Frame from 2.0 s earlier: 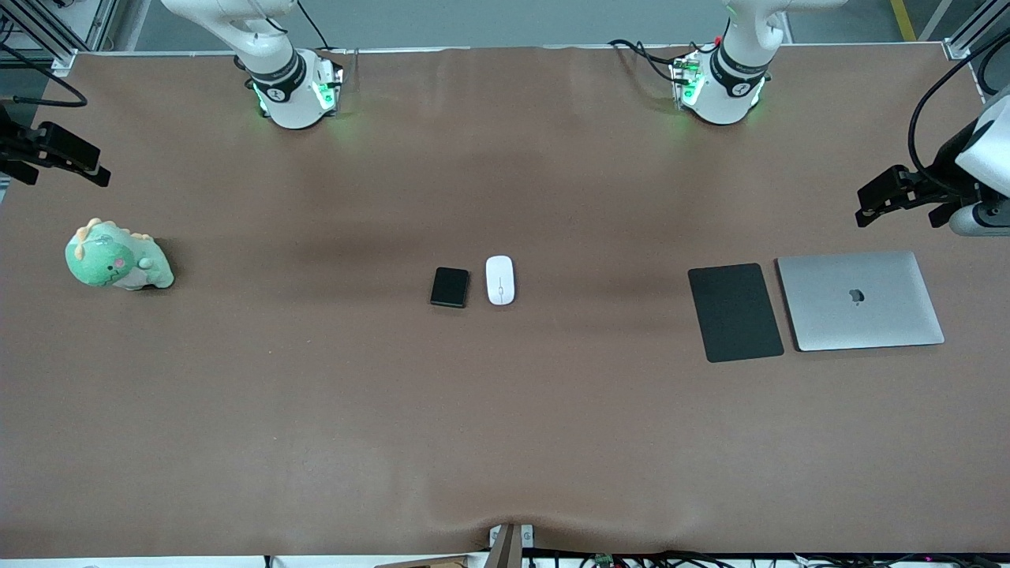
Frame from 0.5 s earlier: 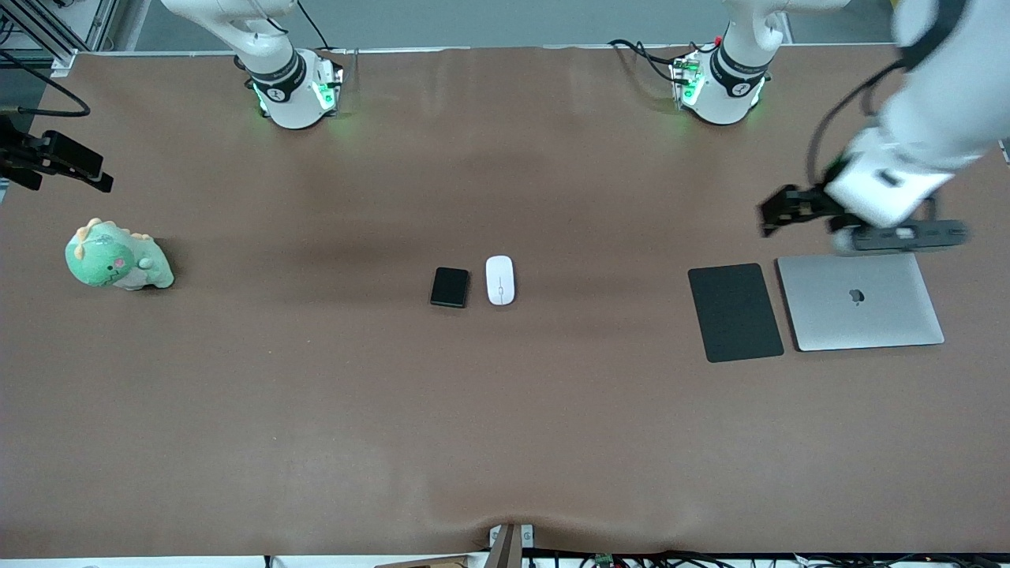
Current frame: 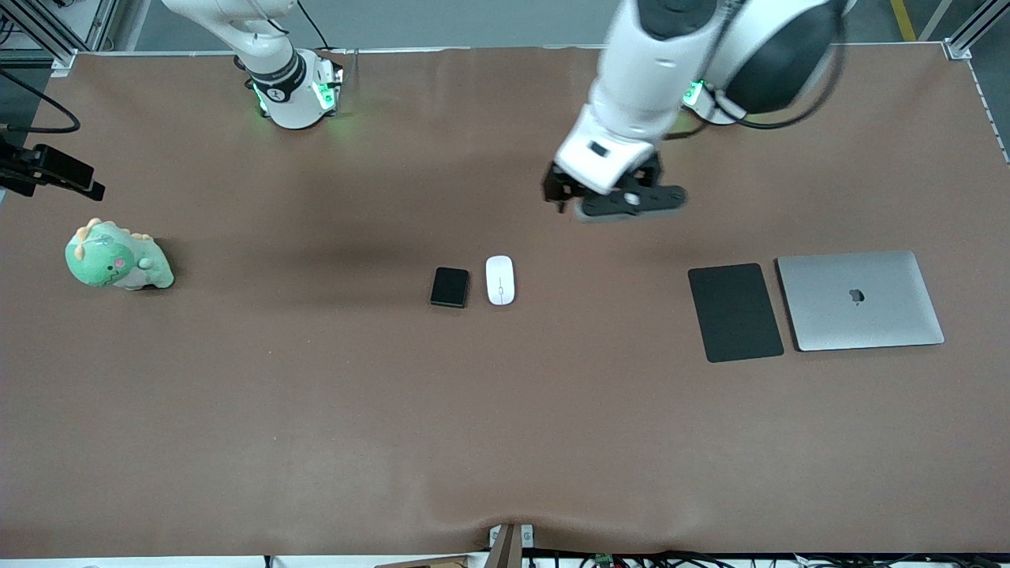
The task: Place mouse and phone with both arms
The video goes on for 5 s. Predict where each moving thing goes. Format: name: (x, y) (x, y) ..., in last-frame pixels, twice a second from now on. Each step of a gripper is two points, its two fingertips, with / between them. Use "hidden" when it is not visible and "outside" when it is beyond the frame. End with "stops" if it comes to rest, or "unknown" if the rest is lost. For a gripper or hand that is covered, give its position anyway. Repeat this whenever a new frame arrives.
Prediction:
white computer mouse: (500, 279) (500, 279) (500, 279) (500, 279) (500, 279) (500, 279) (502, 282) (520, 287) (635, 277) (751, 265) (754, 276)
robot's left gripper: (561, 208)/(619, 203) (492, 184)/(547, 178) (481, 256)/(527, 251) (479, 277)/(521, 273) (476, 275)/(516, 273) (481, 280)/(520, 278) (489, 283)/(514, 281) (493, 289)/(521, 285) (611, 288)/(644, 282) (742, 275)/(775, 269) (746, 279)/(775, 277)
robot's right gripper: (37, 191)/(101, 195) (44, 194)/(108, 197) (65, 204)/(126, 208) (70, 205)/(130, 208) (133, 224)/(192, 220) (163, 238)/(218, 231) (198, 256)/(249, 252) (275, 259)/(327, 259) (365, 267)/(414, 267) (399, 279)/(445, 279) (413, 281)/(456, 284)

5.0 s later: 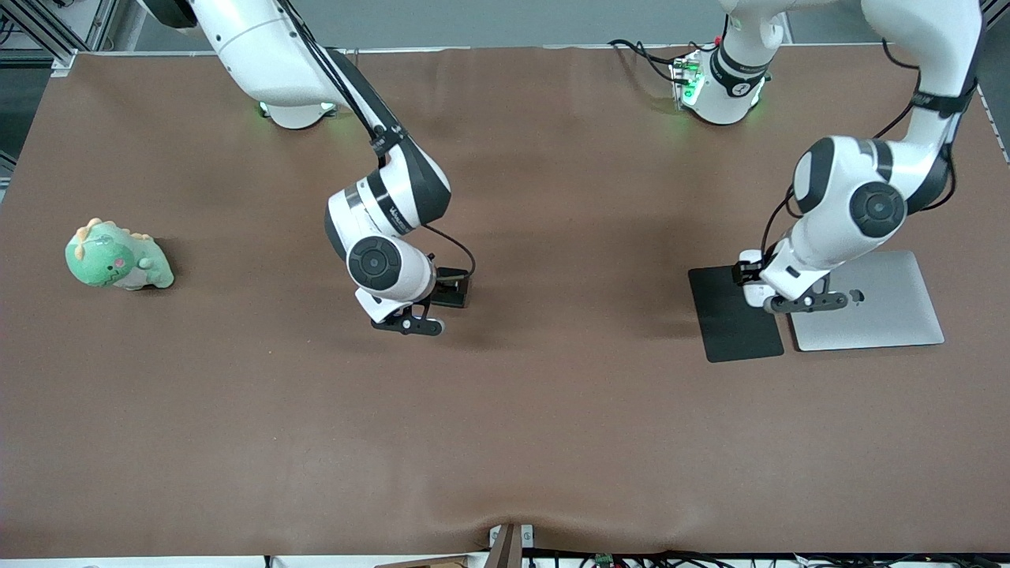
white computer mouse: (753, 278) (737, 303) (735, 312) stops
small black phone: (450, 287) (450, 287) (450, 287) (450, 287) (450, 287) (440, 290) (401, 286) (339, 278) (279, 273) (236, 272) (232, 271)
robot's left gripper: (742, 281)/(771, 280) (726, 307)/(753, 306) (721, 319)/(759, 320) (763, 318)/(811, 317) (825, 263)/(882, 260) (848, 215)/(909, 211) (840, 214)/(902, 211) (850, 216)/(912, 212) (853, 218)/(917, 217) stops
robot's right gripper: (413, 281)/(456, 285) (421, 288)/(461, 295) (432, 282)/(471, 290) (432, 281)/(471, 288) (436, 280)/(473, 287) (426, 282)/(458, 289) (385, 277)/(419, 288) (318, 270)/(351, 278) (264, 268)/(296, 273) (224, 268)/(255, 271) (216, 267)/(247, 269)

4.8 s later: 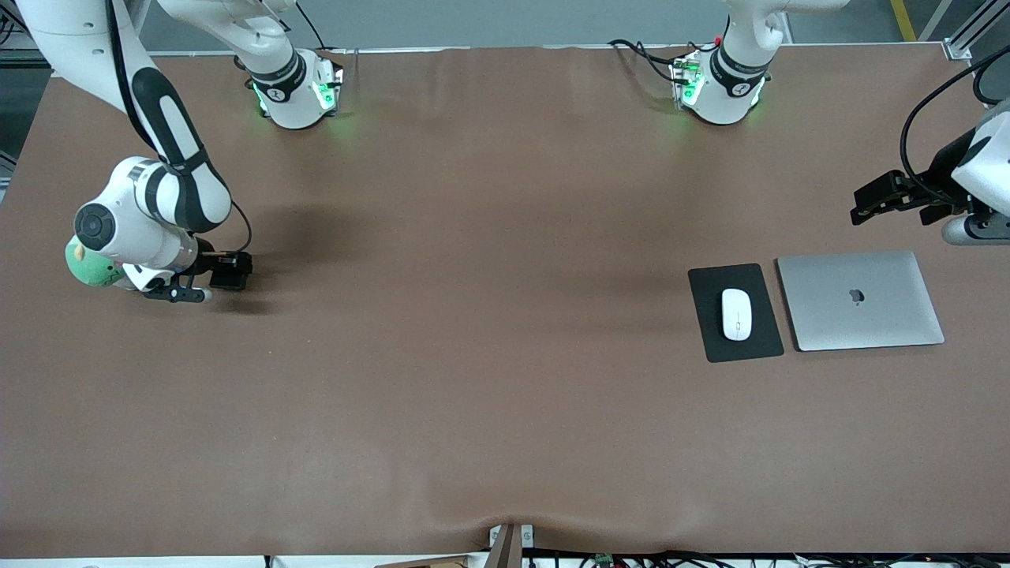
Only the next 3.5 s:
robot's right gripper: (217, 267)/(247, 269) (220, 267)/(251, 269) (208, 275)/(246, 276) (174, 280)/(216, 277) (100, 264)/(148, 258) (41, 239)/(96, 229) (23, 181)/(88, 185) (44, 150)/(110, 156)

